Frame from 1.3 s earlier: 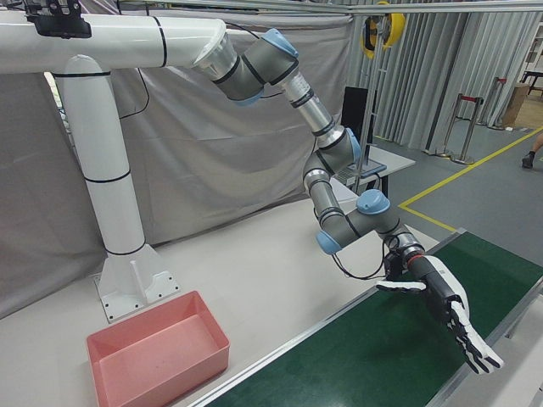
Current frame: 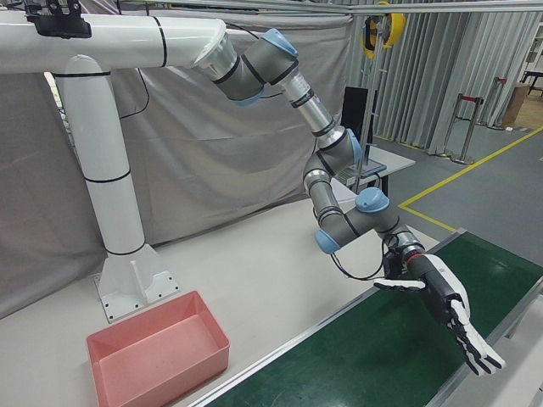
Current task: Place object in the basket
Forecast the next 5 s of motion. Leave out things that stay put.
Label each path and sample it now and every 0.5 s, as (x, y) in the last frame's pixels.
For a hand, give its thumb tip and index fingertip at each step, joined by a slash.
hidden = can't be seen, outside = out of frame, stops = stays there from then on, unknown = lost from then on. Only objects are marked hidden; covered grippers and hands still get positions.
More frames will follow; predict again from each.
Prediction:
plastic bottle with yellow cap: hidden hidden (227, 404) (239, 400) (257, 393) (276, 385) (289, 380) (300, 376) (312, 371) (260, 362) (199, 351)
five-fingered robot hand: (375, 283)/(504, 365) (356, 292)/(481, 382) (337, 302)/(458, 400) (317, 311)/(426, 405) (295, 321)/(389, 405) (274, 331)/(351, 405) (272, 342)/(333, 405) (277, 354)/(322, 405) (282, 366)/(310, 405) (237, 351)/(250, 391) (183, 332)/(181, 375)

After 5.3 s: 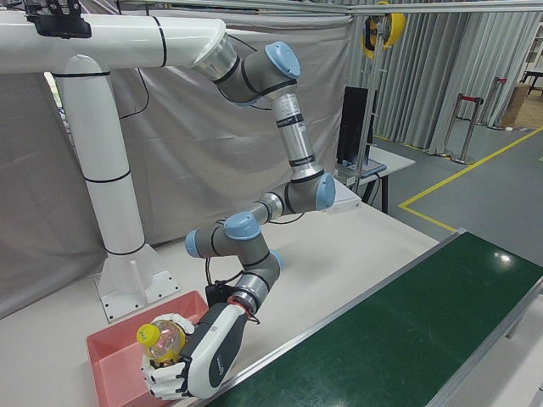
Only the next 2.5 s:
plastic bottle with yellow cap: (166, 346) (151, 335) (135, 325) (117, 367) (109, 394) (109, 393)
five-fingered robot hand: (155, 321)/(145, 366) (141, 307)/(118, 360) (127, 293)/(91, 354) (124, 279)/(76, 356) (126, 274)/(75, 357) (126, 272)/(76, 355)

